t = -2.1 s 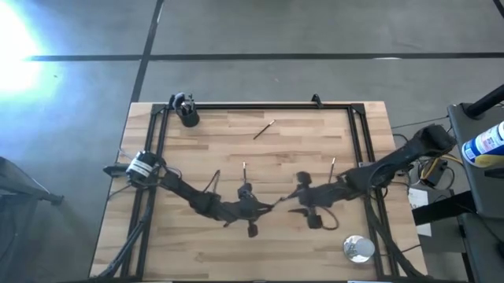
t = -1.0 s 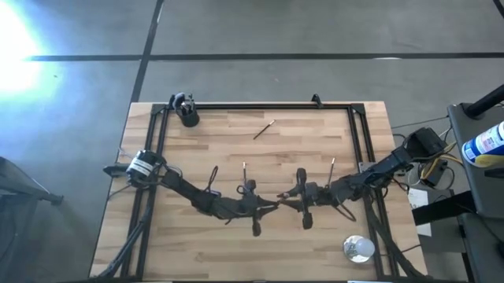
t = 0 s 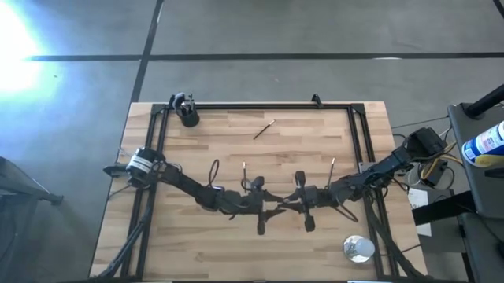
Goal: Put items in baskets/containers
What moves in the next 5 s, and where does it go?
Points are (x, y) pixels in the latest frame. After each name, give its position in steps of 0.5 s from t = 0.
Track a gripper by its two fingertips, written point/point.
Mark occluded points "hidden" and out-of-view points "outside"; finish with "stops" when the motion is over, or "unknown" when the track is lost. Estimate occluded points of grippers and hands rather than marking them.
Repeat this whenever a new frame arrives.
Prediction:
black pen with silver tip: (276, 201) (274, 200) (260, 183) (230, 133) hidden hidden hidden (190, 106) stops
robot's left gripper: (286, 200)/(287, 210) (286, 202)/(286, 207) (273, 182)/(273, 185) (225, 120)/(227, 121) (187, 95)/(189, 95) (186, 98)/(188, 98) (187, 103)/(195, 104) (217, 133)/(220, 135) (238, 153)/(238, 153) (244, 161)/(248, 163) (242, 161)/(246, 163)
robot's right gripper: (278, 204)/(278, 203) (277, 205)/(277, 204) (282, 202)/(281, 193) (288, 191)/(288, 191) (291, 189)/(291, 189) stops

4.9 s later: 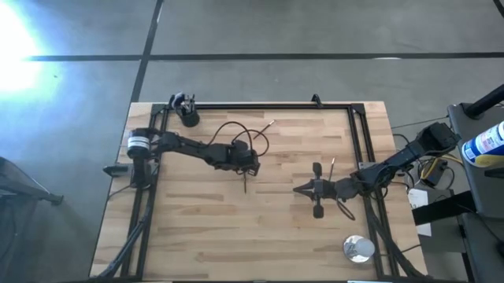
black pen with silver tip: (245, 178) (233, 176) (233, 178) (232, 178) (233, 177) (233, 176) (239, 175) hidden hidden hidden (269, 193)
robot's left gripper: (242, 160)/(247, 162) (243, 163)/(243, 163) (246, 160)/(246, 160) (242, 166)/(245, 168) (240, 164)/(243, 166) (244, 164)/(244, 164) (251, 162)/(251, 162) (266, 162)/(266, 162) (264, 174)/(264, 174) (256, 182)/(256, 182) (255, 184)/(258, 187)
robot's right gripper: (293, 190)/(293, 190) (293, 190)/(293, 190) (293, 190)/(293, 190) (293, 190)/(293, 190) (293, 190)/(293, 190) (293, 190)/(293, 190) (294, 190)/(294, 190) (294, 190)/(294, 189) (292, 186)/(293, 181) (291, 179)/(290, 173) (283, 184)/(282, 180)

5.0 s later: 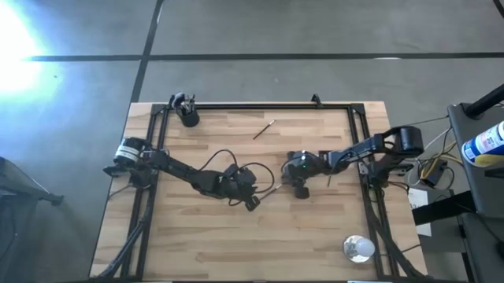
black pen with silver tip: (269, 193) (268, 193) (265, 188) (266, 185) (268, 185) (267, 184) (267, 184) (267, 190) (269, 201) (269, 208) (267, 211)
robot's left gripper: (255, 184)/(258, 187) (255, 186)/(257, 190) (256, 189)/(258, 193) (251, 185)/(253, 189) (251, 184)/(253, 188) (251, 184)/(253, 188) (251, 183)/(253, 187) (253, 183)/(255, 188) (259, 192)/(260, 196) stops
robot's right gripper: (283, 184)/(282, 180) (282, 185)/(282, 185) (281, 187)/(281, 187) (280, 188)/(280, 187) (280, 188)/(281, 183) (279, 189)/(279, 184) (278, 189)/(278, 186) (278, 190)/(278, 190) (273, 199)/(273, 199) (283, 210)/(282, 206) (280, 213)/(280, 211)

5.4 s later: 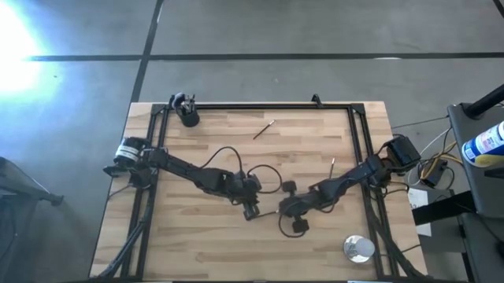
robot's left gripper: (257, 198)/(259, 202) (259, 203)/(261, 207) (260, 207)/(261, 211) (261, 206)/(262, 210) (242, 215)/(243, 220) (248, 213)/(249, 218) (246, 216)/(247, 216) (246, 215)/(246, 215) (246, 215)/(246, 215) (248, 214)/(248, 215) (254, 211)/(255, 216)

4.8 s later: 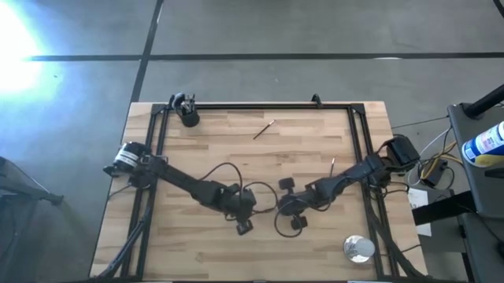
black pen with silver tip: (264, 211) (263, 212) (262, 208) (264, 202) (268, 201) (272, 201) (273, 200) (273, 199) (261, 176) (228, 140) (188, 103)
robot's left gripper: (250, 212)/(252, 216) (255, 213)/(257, 218) (254, 215)/(254, 217) (263, 205)/(263, 205) (272, 201)/(272, 202) (276, 200)/(276, 200) (278, 195)/(279, 200) (281, 198)/(282, 204) (275, 181)/(275, 182) (230, 122)/(231, 122) (186, 89)/(186, 89)
robot's right gripper: (279, 207)/(279, 207) (273, 208)/(273, 208) (272, 208)/(272, 208) (284, 197)/(284, 191) (286, 197)/(286, 189) (283, 198)/(283, 193) (280, 198)/(280, 198) (277, 199)/(277, 199) (281, 190)/(281, 185) (291, 178)/(291, 178) (288, 167)/(288, 167)

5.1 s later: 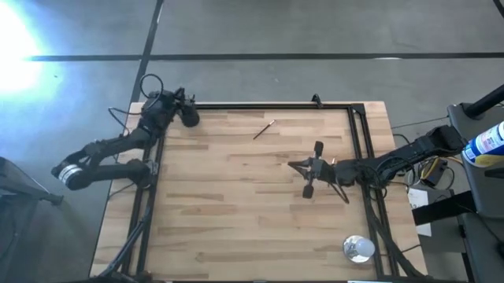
black pen with silver tip: (180, 96) hidden hidden (188, 105) stops
black pen with silver tip: (331, 172) (331, 172) (331, 172) (331, 172) (331, 172) (331, 172) (331, 172) (329, 173) (325, 170) (320, 167) (319, 168)
robot's left gripper: (183, 89)/(184, 89) (189, 96)/(191, 96) (196, 97)/(199, 99) (225, 117)/(225, 117) (235, 131)/(235, 131) (236, 132)/(236, 132) (236, 132)/(236, 132) (236, 132)/(236, 132) (237, 134)/(237, 134) (244, 138)/(244, 141) (244, 140)/(244, 143)
robot's right gripper: (288, 164)/(288, 164) (287, 155)/(287, 155) (290, 140)/(290, 140) (311, 142)/(311, 142) (329, 158)/(330, 158) (333, 155)/(337, 155) (332, 156)/(335, 157) (330, 157)/(330, 157) (306, 140)/(306, 140) (316, 150)/(318, 150) (311, 154)/(314, 154)

